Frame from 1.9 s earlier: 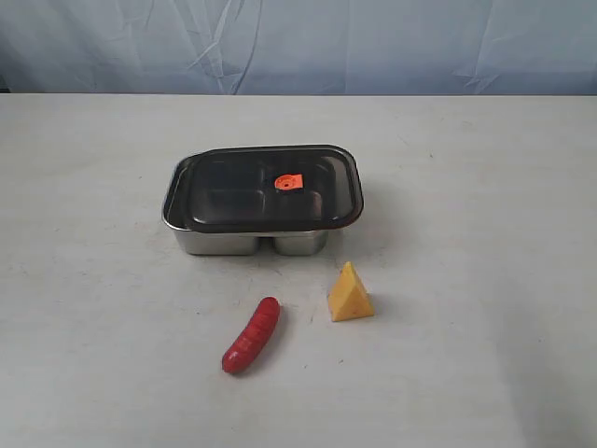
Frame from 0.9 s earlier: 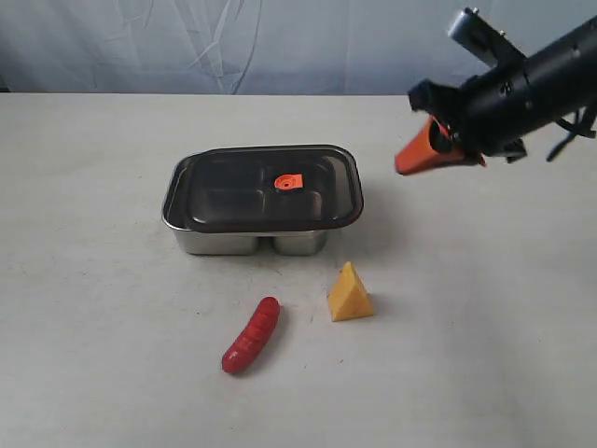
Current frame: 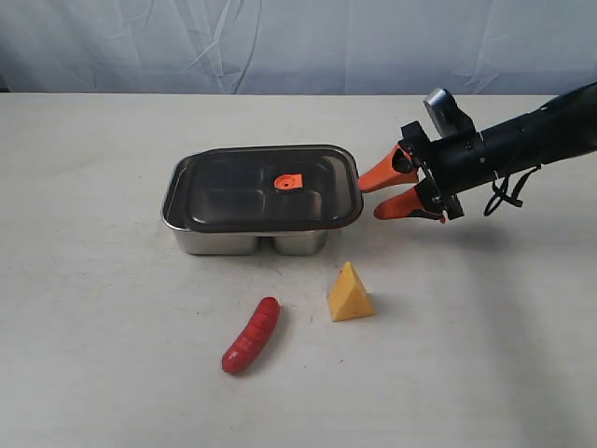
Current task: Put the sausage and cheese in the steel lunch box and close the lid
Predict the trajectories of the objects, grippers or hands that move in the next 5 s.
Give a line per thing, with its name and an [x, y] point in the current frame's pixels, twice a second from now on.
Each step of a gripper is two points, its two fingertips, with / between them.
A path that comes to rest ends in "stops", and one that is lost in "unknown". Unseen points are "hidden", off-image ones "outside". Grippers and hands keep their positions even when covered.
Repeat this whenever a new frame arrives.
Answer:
dark transparent lid with orange seal: [267, 188] [267, 188] [303, 163] [394, 117] [484, 71] [490, 176] [496, 282] [495, 303] stops
yellow cheese wedge: [350, 296] [350, 296] [350, 296] [350, 296] [350, 296] [350, 296] [350, 296] [350, 296] [350, 296] [352, 301] [326, 266]
robot's right gripper: [358, 185]/[377, 211] [331, 186]/[349, 212] [337, 197]/[344, 206] [344, 136]/[350, 143] [540, 68]/[554, 60] [562, 213]/[571, 197] [482, 354]/[491, 337] [424, 403]/[478, 361] [320, 271]/[381, 265] [335, 292]/[365, 289] [333, 269]/[363, 265]

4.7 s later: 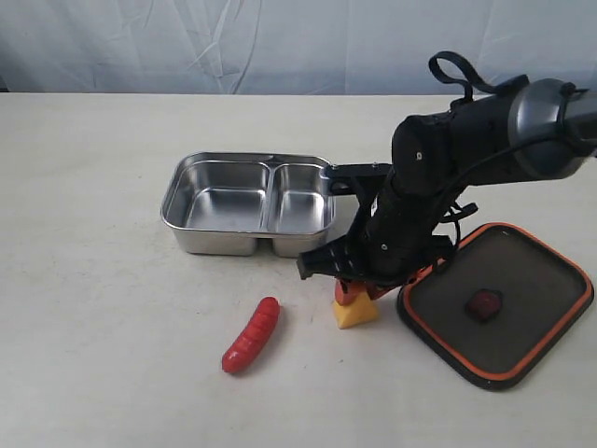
yellow cheese wedge: [354, 304] [307, 240] [261, 176] [273, 175] [305, 195] [304, 206] stops
red sausage: [253, 336] [253, 336] [253, 336] [253, 336] [253, 336] [253, 336] [255, 340] [244, 290] [230, 203] stops
robot's right gripper: [337, 298]/[368, 294] [318, 237]/[348, 233] [247, 153]/[275, 147] [274, 159]/[300, 149] [291, 197]/[315, 186] [271, 208]/[319, 196] [222, 314]/[281, 305] [231, 327]/[262, 319] [214, 159]/[240, 149] [216, 194]/[237, 179] [212, 198]/[247, 177]

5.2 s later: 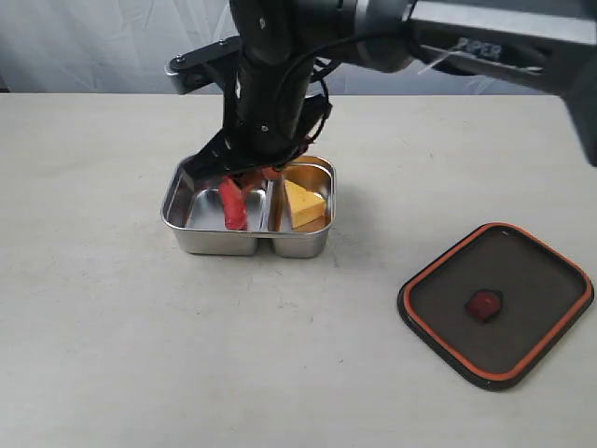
dark transparent lid with orange seal: [495, 303] [495, 303] [495, 303] [473, 262] [451, 221] [414, 189] [334, 172] [288, 150] [260, 156] [235, 125] [221, 81]
red sausage: [233, 206] [216, 211] [219, 211] stops
robot's left gripper: outside outside outside outside outside outside outside outside outside outside outside/[10, 220]
robot's right gripper: [239, 192]/[270, 174] [383, 238]/[413, 218] [399, 296]/[438, 285] [386, 310]/[414, 302] [410, 234]/[426, 231] [339, 189]/[354, 186] [268, 212]/[281, 206] [227, 157]/[239, 154] [215, 180]/[227, 177] [169, 116]/[182, 116] [146, 26]/[162, 32]

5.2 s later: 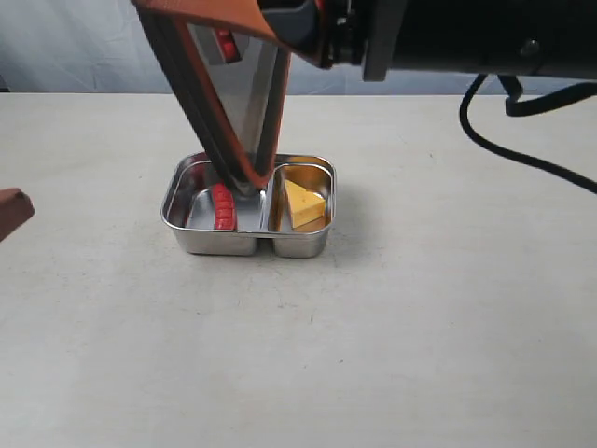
dark transparent lid with orange seal: [219, 51] [191, 51] [181, 61] [182, 61] [181, 62] [175, 65] [151, 77] [156, 74] [157, 73] [163, 69] [204, 52]
robot's left gripper: outside/[23, 201] outside outside outside outside/[30, 105] outside/[10, 118] outside outside/[16, 93] outside/[19, 84] [25, 107]/[44, 87] [96, 148]/[109, 123]
robot's right gripper: outside outside outside/[107, 5] outside/[107, 7] [85, 0]/[104, 8] [79, 3]/[98, 10] [76, 9]/[81, 11] [81, 8]/[86, 10] [83, 7]/[87, 9] [88, 5]/[93, 7] outside

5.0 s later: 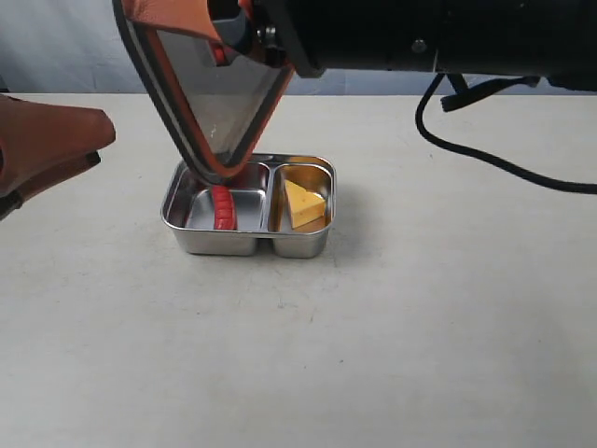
dark transparent lid with orange seal: [204, 52] [226, 63] [212, 66] [183, 94] [147, 102] [153, 139] [147, 128] [136, 115] [124, 150] [112, 177] [104, 173]
robot's left gripper: [96, 148]/[109, 123] [109, 143]/[135, 126] [119, 138]/[152, 134] [118, 112]/[130, 114] [68, 105]/[84, 116] [66, 129]/[79, 147] [100, 122]/[103, 144] [36, 128]/[41, 151] [22, 188]/[28, 210] [18, 185]/[25, 207] [15, 209]/[22, 232]
robot's right gripper: outside [162, 47]/[166, 49] outside [66, 39]/[71, 41] [56, 107]/[116, 118] [216, 135]/[266, 150] [336, 86]/[360, 123] [344, 101]/[360, 140] [265, 140]/[289, 176] [202, 149]/[231, 187] [187, 125]/[200, 150]

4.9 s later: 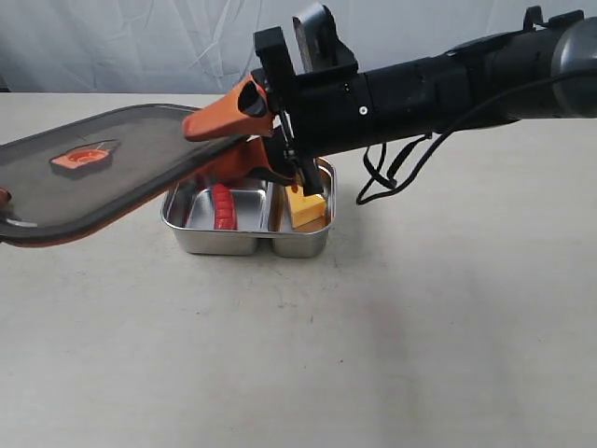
dark transparent lid with orange seal: [103, 174] [107, 173] [109, 169] [152, 153] [211, 130] [231, 112] [250, 95] [253, 124] [248, 164] [250, 171] [252, 176]
robot's left gripper: [10, 197]/[18, 220] [23, 226]/[32, 250] outside/[41, 269] outside/[35, 270] outside outside outside stops
robot's right gripper: [184, 124]/[205, 163] [185, 113]/[194, 132] [183, 104]/[193, 119] [204, 114]/[212, 124] [278, 108]/[288, 117] [306, 68]/[317, 80] [295, 9]/[305, 25] [267, 143]/[273, 153] [279, 170]/[286, 178] [281, 185]/[287, 195] [280, 195]/[285, 205]

